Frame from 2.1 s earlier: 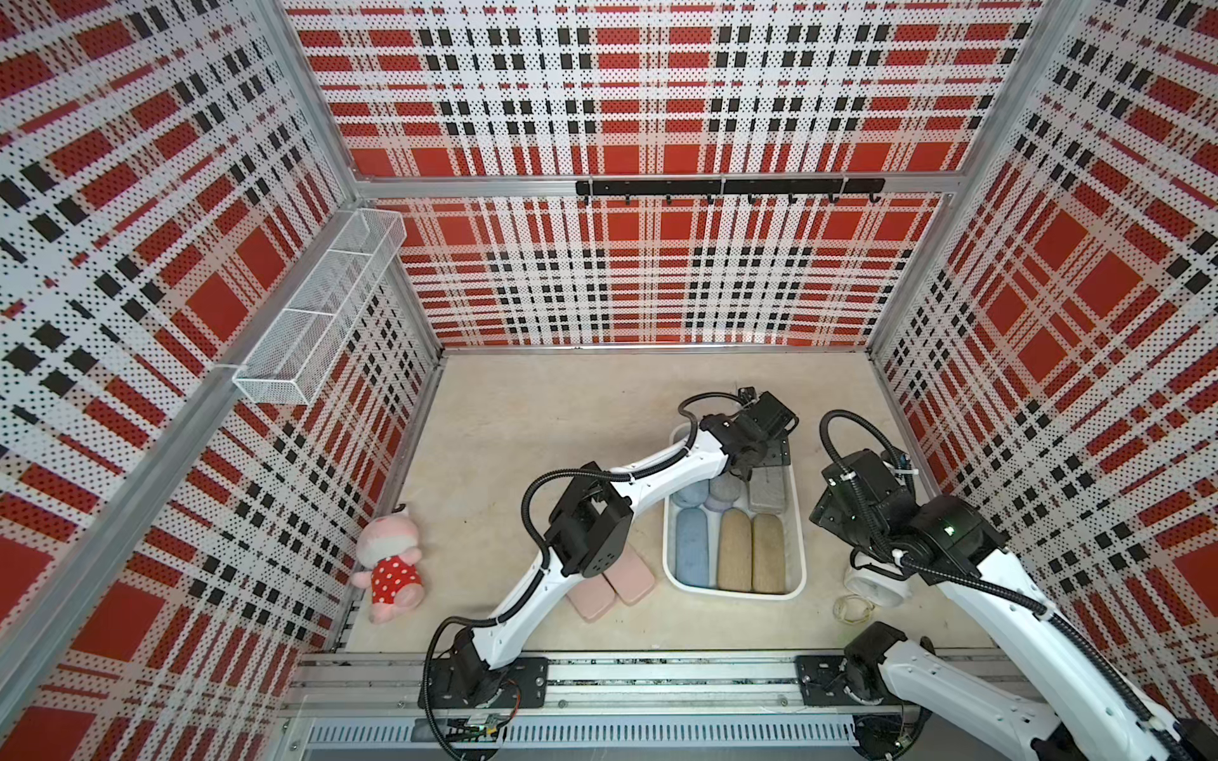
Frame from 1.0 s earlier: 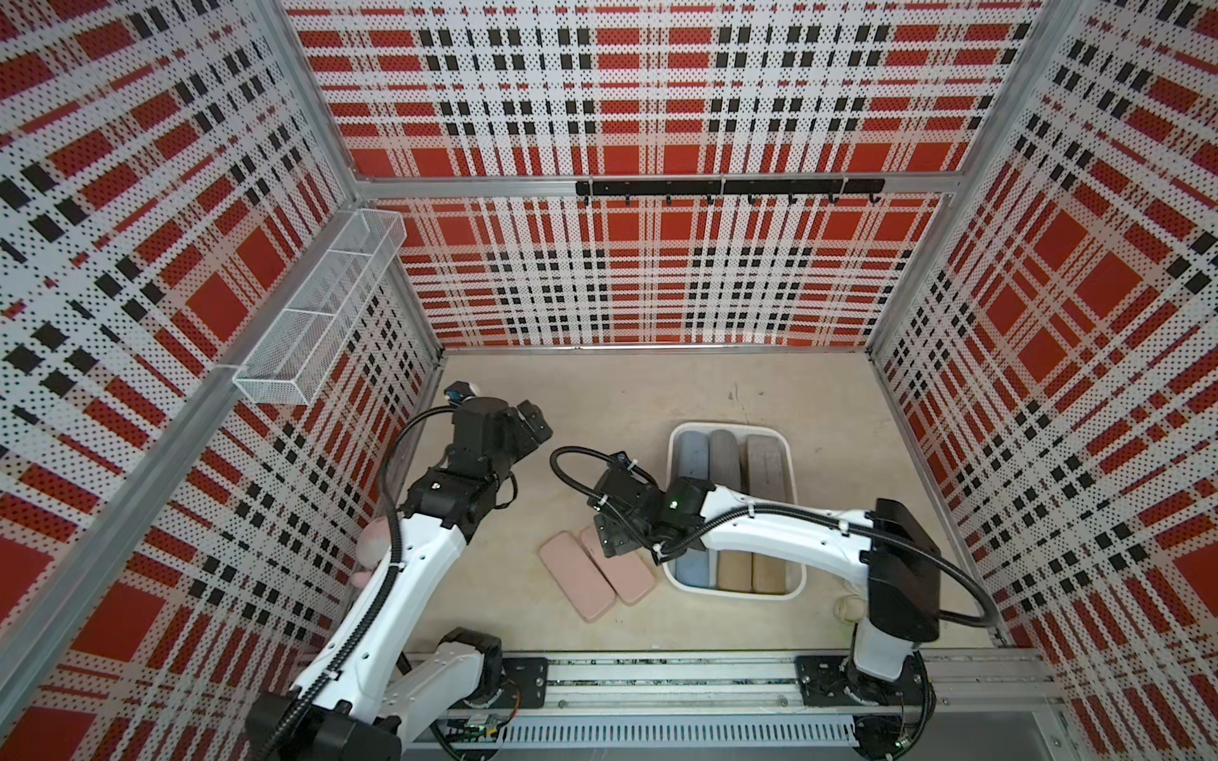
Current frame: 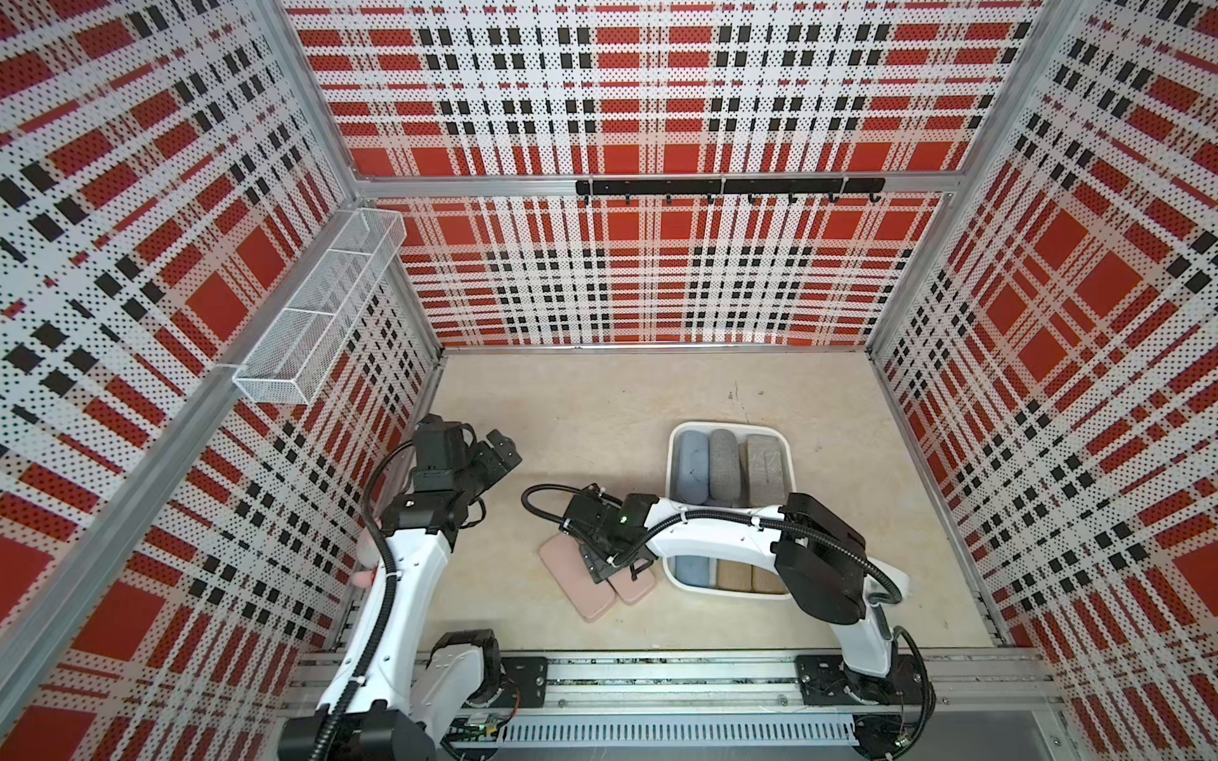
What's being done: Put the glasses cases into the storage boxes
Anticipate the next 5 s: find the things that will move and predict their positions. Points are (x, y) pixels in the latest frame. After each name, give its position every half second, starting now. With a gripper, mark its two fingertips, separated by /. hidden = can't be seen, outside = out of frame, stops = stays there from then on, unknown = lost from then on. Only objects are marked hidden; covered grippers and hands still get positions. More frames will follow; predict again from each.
pink glasses case: (617, 559) (617, 560) (617, 561) (619, 558) (642, 554) (697, 552) (743, 549) (754, 546) (763, 545) stops
robot's left gripper: (475, 475)/(513, 444) (500, 480)/(540, 453) (483, 482)/(523, 452) (482, 482)/(522, 452) (494, 479)/(535, 451) (530, 484)/(573, 462) (539, 485)/(583, 464) (538, 487)/(583, 466) (538, 487)/(582, 466) (539, 493)/(582, 471) (554, 522)/(600, 503)
robot's right gripper: (595, 564)/(630, 545) (594, 565)/(627, 547) (595, 567)/(631, 549) (598, 565)/(629, 549) (594, 537)/(629, 524) (657, 519)/(695, 516) (726, 539)/(765, 546) (738, 539)/(776, 547) (742, 536)/(780, 542) (738, 532)/(782, 537) (727, 504)/(773, 510)

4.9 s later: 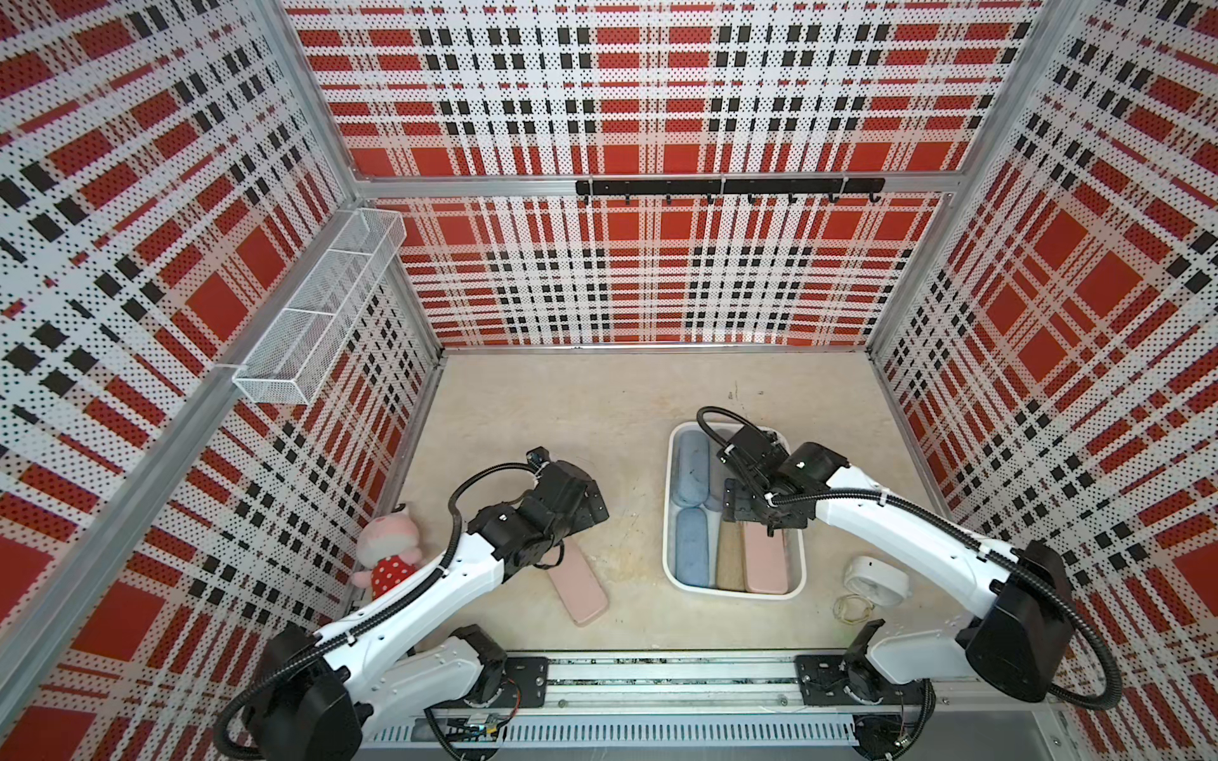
pink glasses case: (573, 578) (573, 578) (573, 578) (573, 578) (579, 577) (589, 569) (623, 533) (675, 529) (698, 544) stops
robot's left gripper: (553, 516)/(599, 497) (553, 566)/(601, 547) (550, 585)/(597, 566) (546, 589)/(593, 570) (555, 581)/(598, 571) (568, 571)/(606, 566) (590, 533)/(629, 528) (662, 519)/(701, 523) (682, 541)/(720, 548) (683, 538)/(721, 543) (689, 535)/(727, 539)
robot's right gripper: (731, 508)/(777, 514) (715, 496)/(762, 502) (714, 494)/(760, 501) (714, 494)/(760, 501) (716, 494)/(758, 500) (717, 493)/(760, 500) (728, 485)/(771, 496) (749, 480)/(791, 495) (762, 485)/(803, 503) stops

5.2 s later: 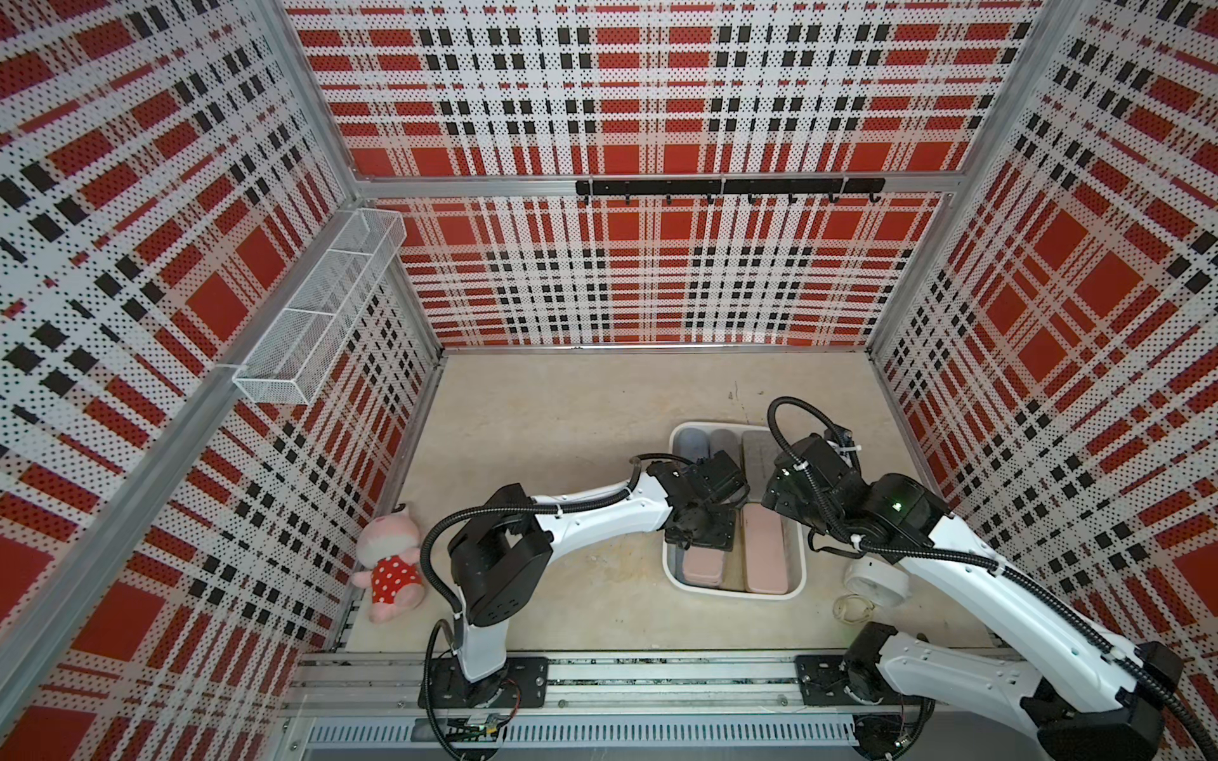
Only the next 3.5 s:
robot's left gripper: (691, 535)/(728, 538) (694, 533)/(736, 536) (691, 520)/(736, 522) (638, 457)/(682, 449) (448, 463)/(492, 435) (434, 471)/(478, 448) (455, 456)/(502, 441) (454, 456)/(502, 440)
robot's right gripper: (770, 485)/(811, 504) (771, 485)/(812, 504) (776, 477)/(818, 496) (780, 454)/(828, 475) (831, 455)/(885, 480) (850, 477)/(900, 499) (808, 443)/(855, 451) (805, 439)/(852, 446)

